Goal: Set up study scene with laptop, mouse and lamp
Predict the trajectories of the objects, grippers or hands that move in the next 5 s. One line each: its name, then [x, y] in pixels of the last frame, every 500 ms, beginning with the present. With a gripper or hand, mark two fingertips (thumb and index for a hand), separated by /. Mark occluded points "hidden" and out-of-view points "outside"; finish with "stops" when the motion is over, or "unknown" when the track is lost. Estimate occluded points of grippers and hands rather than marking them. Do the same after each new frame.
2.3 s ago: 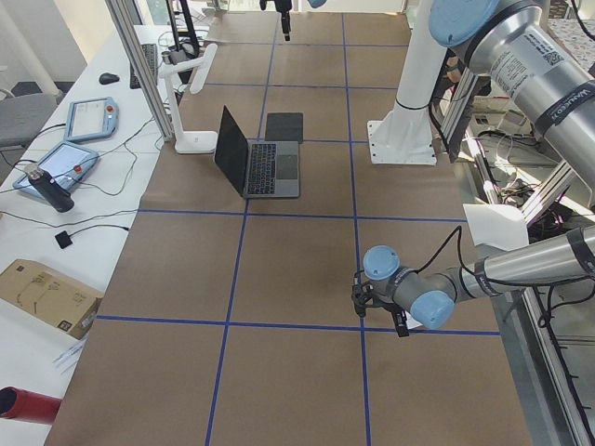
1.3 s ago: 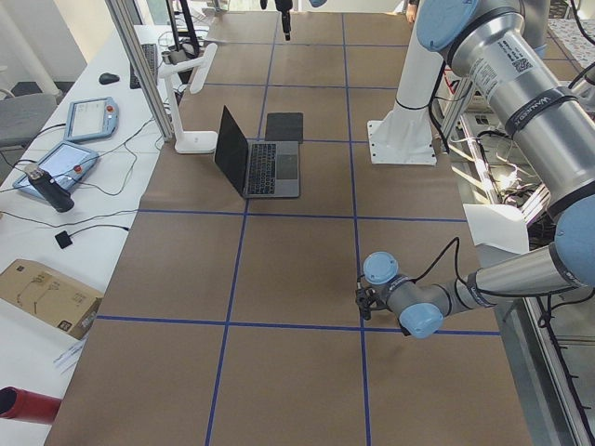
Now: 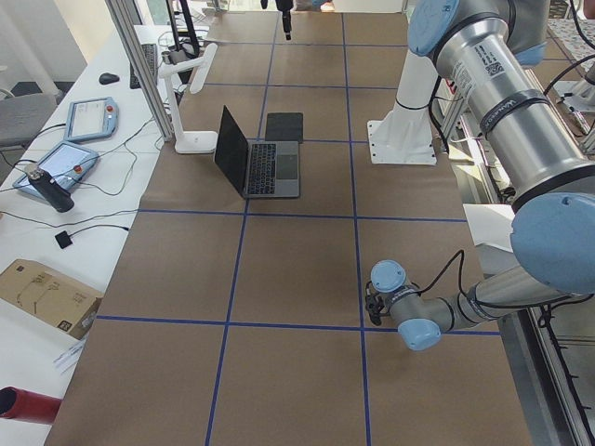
white computer mouse: hidden hidden hidden hidden hidden [395, 220] [355, 173] [316, 127] [293, 106] [289, 113] [284, 119]
human hand on the left: outside outside outside outside outside outside outside outside [36, 46]/[32, 52] [33, 68]/[32, 74] [30, 88]/[32, 94]
robot's left gripper: [420, 331]/[411, 304] [420, 324]/[412, 298] [421, 324]/[412, 300] [423, 322]/[417, 304] [418, 296]/[412, 279] [398, 232]/[392, 217] [347, 161]/[340, 149] [314, 120]/[307, 110] [293, 108]/[289, 99] [288, 116]/[287, 108] [286, 125]/[287, 117]

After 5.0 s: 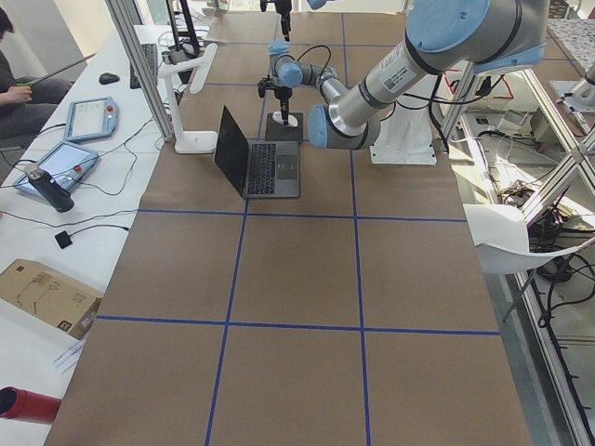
human hand on the right: outside outside outside outside outside [8, 74]/[15, 72] [13, 73]/[20, 70] [20, 70]/[29, 68] stops
robot's left gripper: [287, 125]/[287, 117] [285, 126]/[286, 119] [281, 124]/[282, 112] [285, 136]/[286, 120] [295, 181]/[300, 163] [259, 262]/[271, 238] [252, 325]/[263, 293] [254, 349]/[263, 315] [253, 350]/[259, 316] stops
robot's right gripper: [289, 41]/[290, 31] [289, 41]/[290, 31] [287, 40]/[288, 30] [284, 36]/[285, 27] [290, 24]/[290, 14] [300, 8]/outside [307, 2]/outside [310, 3]/outside [308, 3]/outside [302, 7]/outside [301, 9]/[304, 1]

